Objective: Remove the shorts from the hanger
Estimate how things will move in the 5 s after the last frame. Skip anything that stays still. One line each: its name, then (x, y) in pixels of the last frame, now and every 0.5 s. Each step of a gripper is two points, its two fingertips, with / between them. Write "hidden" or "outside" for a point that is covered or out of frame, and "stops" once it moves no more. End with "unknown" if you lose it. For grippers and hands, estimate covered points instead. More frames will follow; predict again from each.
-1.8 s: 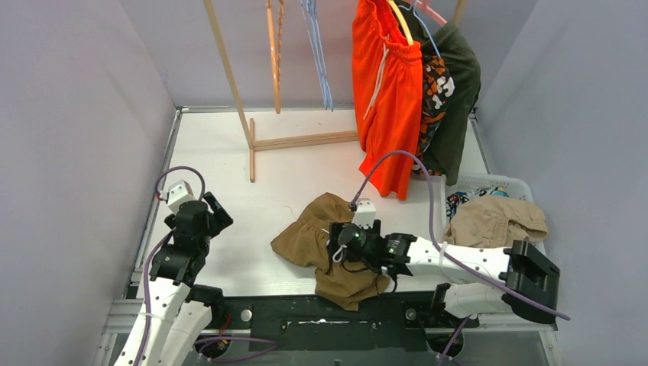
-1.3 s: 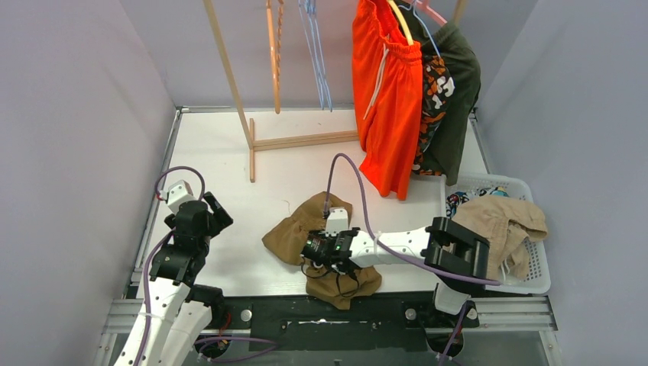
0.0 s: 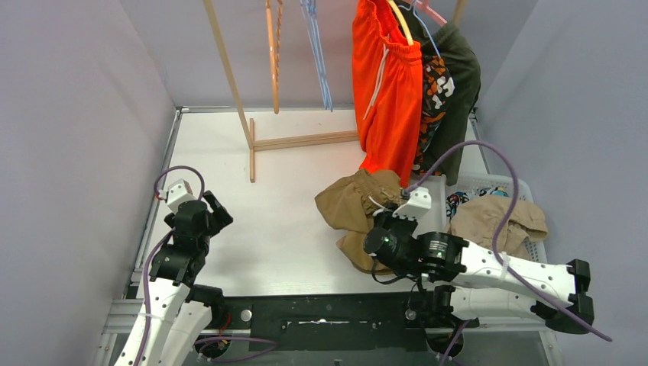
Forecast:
brown shorts: (367, 216) (413, 208) (471, 190) (475, 195) (478, 200) (480, 202) (482, 204) (484, 204) (486, 204) (477, 204) (473, 204)
robot's right gripper: (380, 215)/(383, 216) (424, 207)/(427, 209) (477, 185)/(480, 187) (495, 187)/(497, 189) (475, 217)/(480, 221) (492, 195)/(514, 219) (456, 172)/(475, 184) (446, 195)/(455, 201) (458, 217)/(460, 219) (442, 208)/(446, 211) (450, 172)/(456, 176)

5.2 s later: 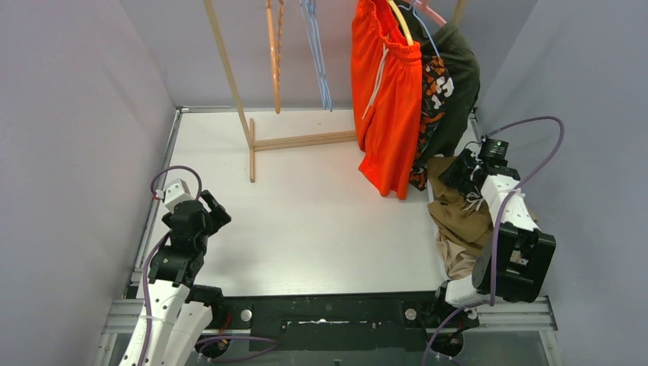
robot's right gripper: (443, 178)/(447, 181) (442, 207)/(446, 210) (453, 186)/(466, 196) (448, 175)/(471, 191) (408, 164)/(428, 168) (391, 146)/(416, 148) (399, 100)/(423, 102) (402, 90)/(429, 92) (397, 84)/(418, 84) (383, 81)/(394, 79) (383, 69)/(399, 68)

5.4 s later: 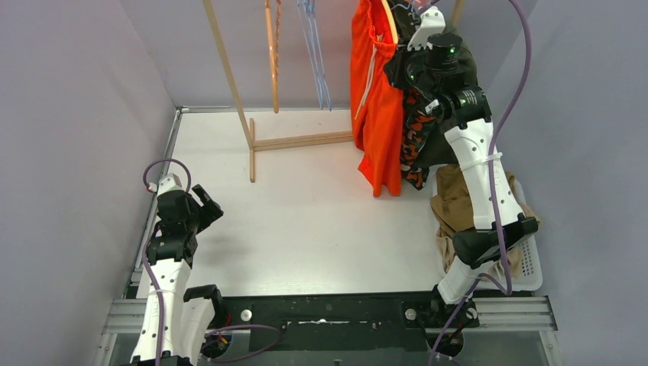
orange shorts: (378, 95) (376, 93) (374, 91) (372, 89) (372, 101) (356, 145) (340, 189) (325, 207) (309, 212) (304, 213) (302, 213)
yellow wavy hanger: (384, 25) (383, 23) (382, 21) (382, 18) (379, 35) (351, 107) (322, 179) (296, 202) (272, 210) (265, 212) (263, 212)
robot's left gripper: (197, 217)/(216, 205) (198, 216)/(217, 204) (198, 216)/(218, 204) (198, 216)/(218, 204) (198, 216)/(218, 204) (198, 217)/(219, 204) (217, 210)/(237, 199) (248, 201)/(261, 200) (252, 199)/(264, 200) (250, 198)/(260, 198) (246, 198)/(259, 198)
robot's right gripper: (388, 66)/(391, 66) (388, 60)/(391, 60) (385, 56)/(389, 56) (384, 52)/(387, 52) (388, 78)/(391, 77) (373, 189)/(375, 189) (354, 215)/(355, 214) (332, 234)/(333, 232) (309, 235)/(310, 234) (303, 238)/(304, 236) (302, 238)/(303, 236)

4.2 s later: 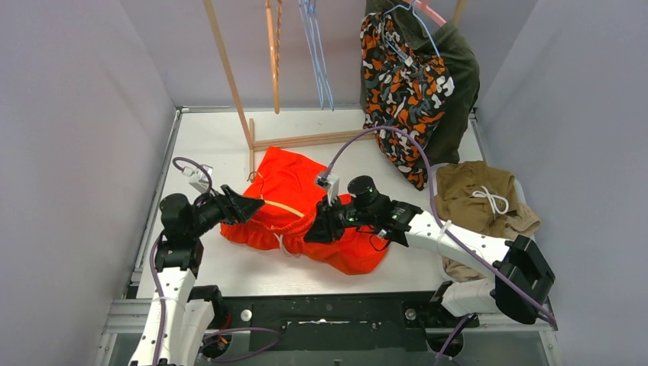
orange shorts: (305, 213) (303, 213) (302, 213) (301, 215) (301, 216) (295, 212) (290, 211) (290, 215) (289, 219) (289, 223) (302, 227)
yellow wavy hanger: (266, 212) (264, 212) (262, 212) (262, 214) (261, 217) (258, 200) (258, 194) (260, 198) (265, 201) (271, 202) (281, 181)
robot's left gripper: (250, 199)/(263, 199) (248, 197)/(260, 198) (244, 197)/(258, 197) (256, 198)/(261, 199) (259, 199)/(259, 199) (251, 170)/(251, 170) (253, 173)/(253, 173) (250, 178)/(250, 178) (246, 182)/(246, 182) (245, 184)/(245, 184) (234, 183)/(234, 183)
robot's right gripper: (306, 238)/(307, 236) (302, 237)/(303, 236) (302, 238)/(304, 236) (302, 241)/(303, 239) (301, 237)/(308, 230) (303, 218)/(313, 209) (307, 198)/(320, 189) (321, 193)/(322, 192) (338, 204)/(339, 203) (346, 203)/(347, 203) (362, 203)/(363, 203)

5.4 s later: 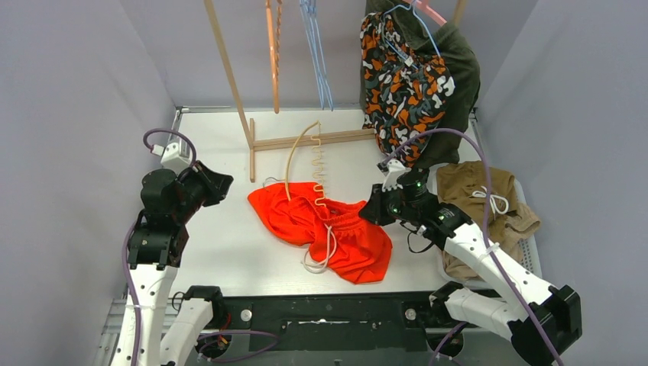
orange shorts: (322, 231) (323, 231) (323, 232) (322, 232) (322, 232) (318, 237) (314, 243) (312, 246) stops
yellow wavy hanger: (304, 172) (304, 173) (304, 173) (304, 173) (305, 173) (306, 181) (308, 193) (309, 197) (310, 193) (297, 175) (290, 174)
robot's left gripper: (230, 176)/(230, 176) (245, 197)/(249, 196) (244, 207)/(253, 206) (240, 205)/(250, 203) (238, 204)/(248, 202) (240, 204)/(251, 202) (260, 214)/(267, 210) (275, 217)/(283, 216) (296, 223)/(297, 224) (287, 203)/(288, 203) (278, 193)/(278, 194)
robot's right gripper: (362, 213)/(362, 213) (335, 234)/(351, 226) (327, 192)/(350, 193) (317, 170)/(337, 176) (312, 181)/(314, 182) (312, 179)/(312, 179) (306, 201)/(306, 201) (305, 209)/(305, 209) (306, 210)/(307, 209) (324, 213)/(338, 200) (315, 233)/(333, 216)

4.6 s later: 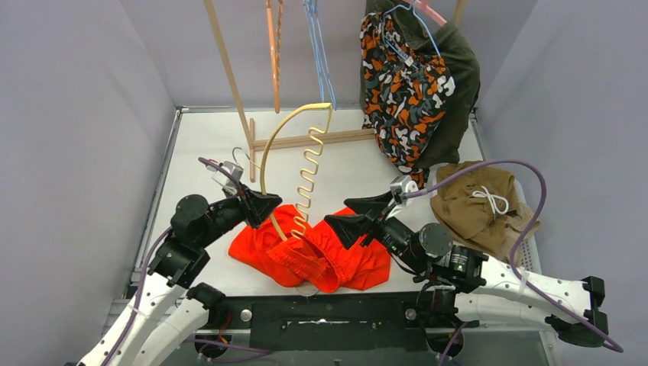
yellow wavy hanger: (293, 170) (289, 176) (275, 176) (274, 184) (292, 206) (295, 222) (292, 235) (310, 238) (331, 224) (323, 231) (316, 239)
robot's left gripper: (280, 196)/(280, 196) (276, 194)/(277, 194) (262, 193)/(263, 193) (258, 193)/(259, 193) (251, 203)/(251, 203) (248, 212)/(249, 212) (247, 214)/(248, 215) (238, 197)/(257, 215) (253, 197)/(273, 209) (280, 227)/(290, 216) (292, 246)/(302, 232)
robot's right gripper: (327, 214)/(344, 200) (304, 252)/(320, 236) (311, 258)/(311, 258) (313, 263)/(324, 256) (363, 208)/(379, 198) (332, 193)/(355, 175) (310, 234)/(316, 225) (342, 239)/(350, 233) (358, 217)/(367, 214) (346, 231)/(355, 227) (338, 239)/(346, 233)

